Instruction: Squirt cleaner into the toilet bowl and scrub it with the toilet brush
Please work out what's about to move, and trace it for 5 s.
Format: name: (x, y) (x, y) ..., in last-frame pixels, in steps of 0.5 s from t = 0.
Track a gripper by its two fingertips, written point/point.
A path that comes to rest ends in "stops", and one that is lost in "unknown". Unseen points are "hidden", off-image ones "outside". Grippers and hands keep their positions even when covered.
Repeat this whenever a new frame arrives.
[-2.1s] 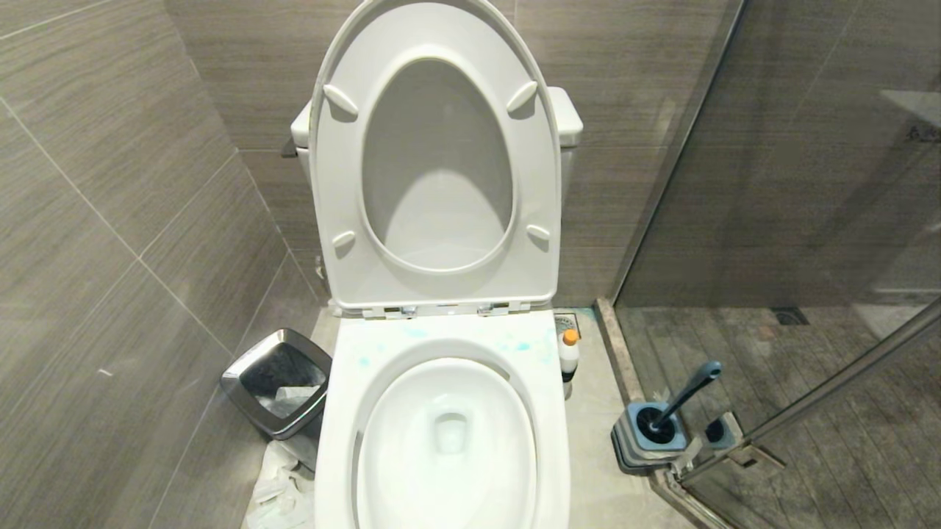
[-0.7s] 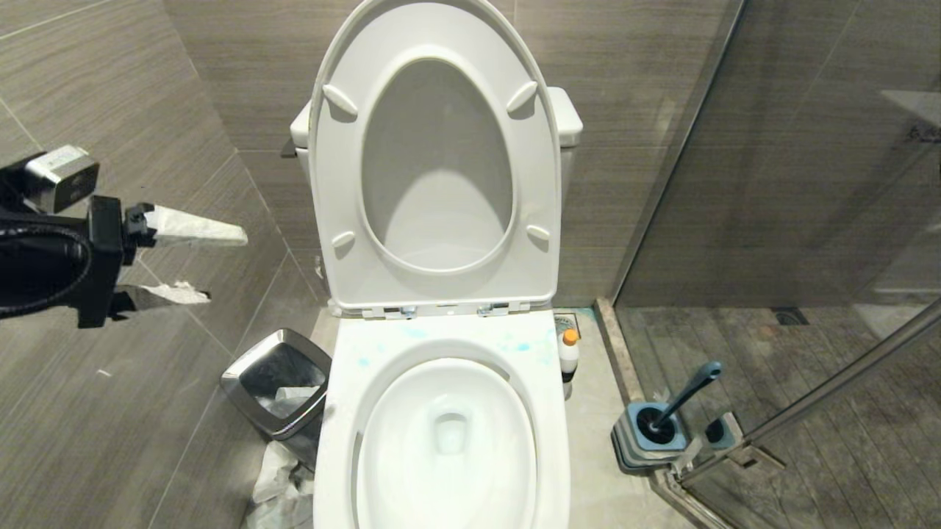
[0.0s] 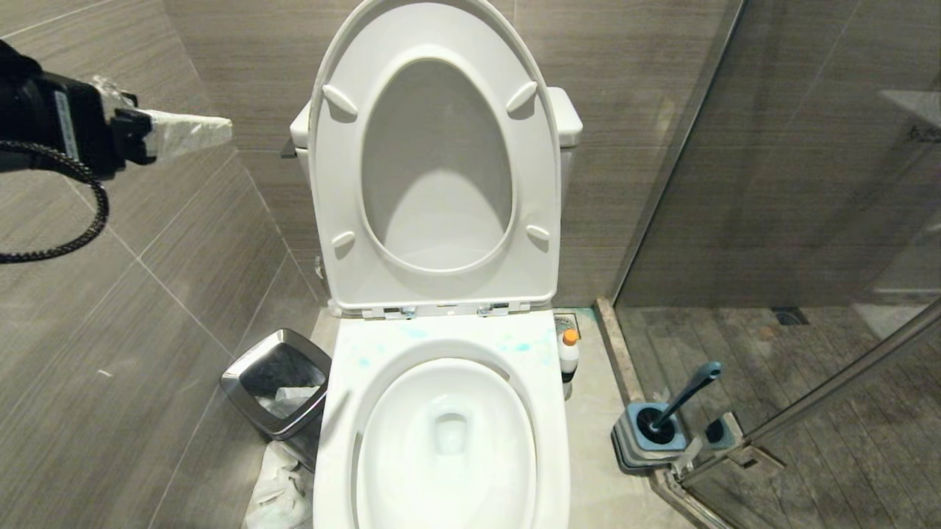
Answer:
robot's left gripper: (149, 97)/(239, 128) (46, 26)/(96, 37) outside outside outside outside outside outside outside stops

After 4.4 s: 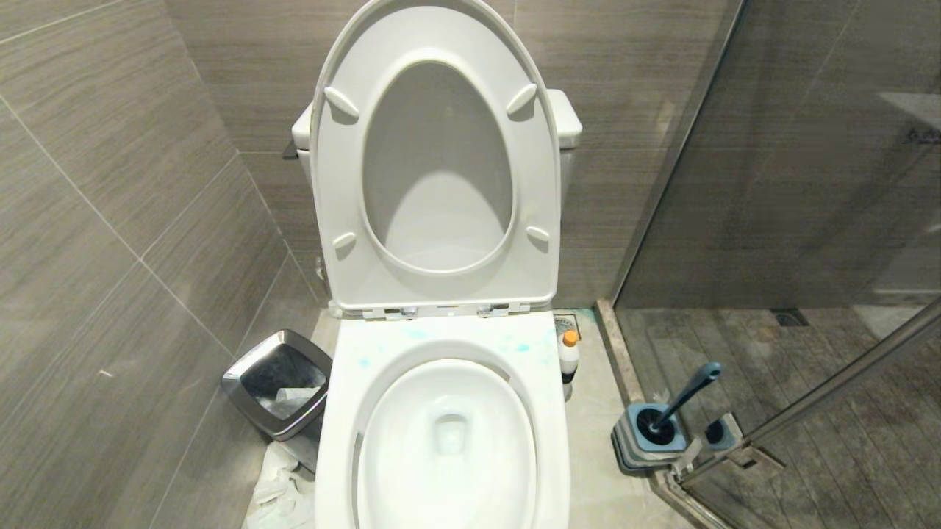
white cleaner bottle with orange cap: (566, 366) (566, 366) (566, 366) (566, 366) (566, 366) (568, 354) (573, 333) (578, 316) (581, 304) (589, 286) (594, 277)

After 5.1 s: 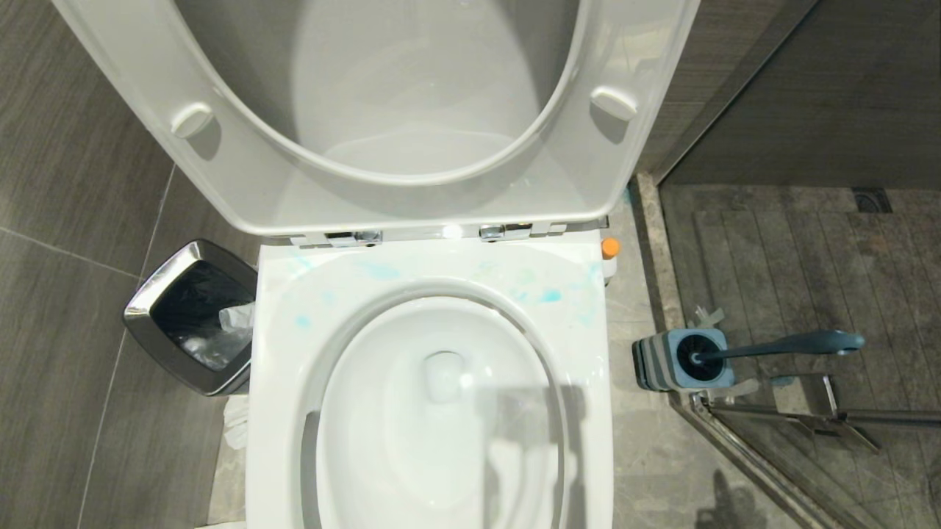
robot's right gripper: outside outside outside outside (937, 495)/(938, 495) (811, 465)/(813, 464) (727, 449)/(728, 449) (685, 404)/(686, 404) (671, 379)/(672, 379) (644, 392)/(676, 388) (623, 383)/(670, 377)

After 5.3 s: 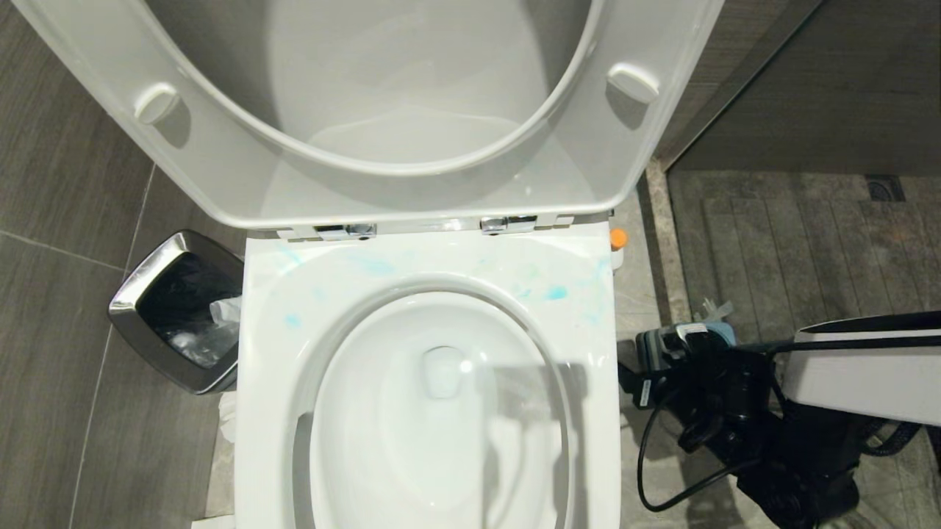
robot's right gripper: (612, 369)/(663, 364) (606, 347)/(660, 336) (601, 337)/(656, 324) (604, 335)/(661, 324) (583, 307)/(638, 297) (573, 288)/(626, 275) (569, 291)/(619, 274) (567, 283)/(616, 263) (565, 280)/(612, 256) (565, 274)/(612, 250) (564, 270)/(612, 248)

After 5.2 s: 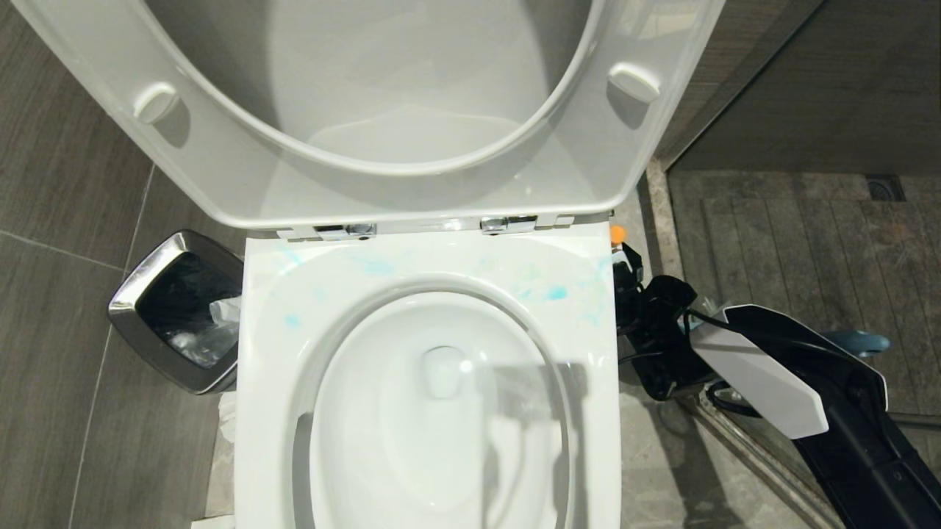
white cleaner bottle with orange cap: (600, 264) (601, 263) (601, 262) (608, 248) (647, 215) (694, 177) (763, 157) (820, 171) (884, 284) (906, 347) (910, 365)
robot's right gripper: (564, 267)/(612, 245) (570, 263)/(605, 247) (576, 259)/(601, 248) (588, 241)/(613, 231) (613, 220)/(642, 211) (668, 181)/(704, 174) (728, 155)/(772, 148) (789, 164)/(842, 153) (933, 235)/outside outside outside

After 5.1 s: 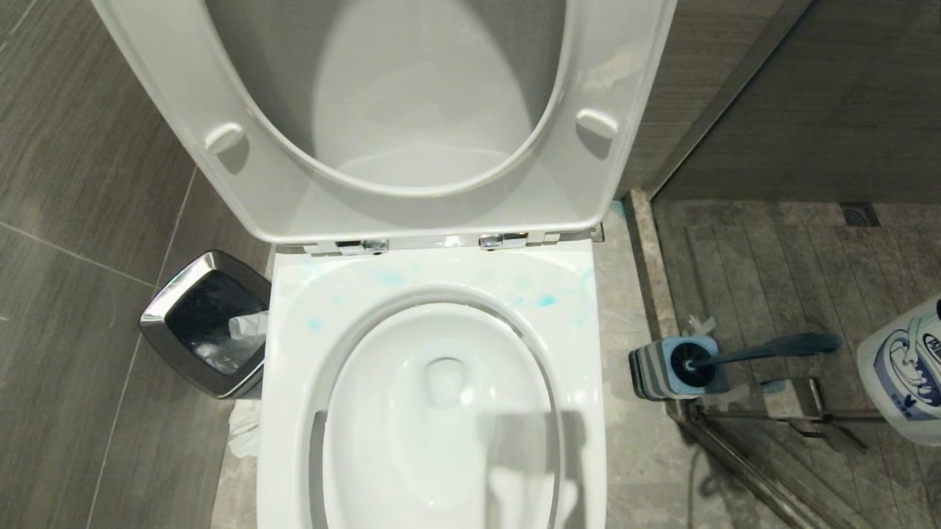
white cleaner bottle with orange cap: (912, 370) (911, 373) (904, 353) (887, 300) (858, 233) (779, 194) (665, 191) (571, 193) (576, 217) (580, 239) (573, 223)
robot's right gripper: outside outside outside outside (869, 197)/(931, 183) (735, 195)/(794, 173) (631, 207)/(671, 166) (573, 225)/(595, 180) (562, 252)/(572, 206) (564, 253)/(557, 207) (564, 249)/(541, 209)

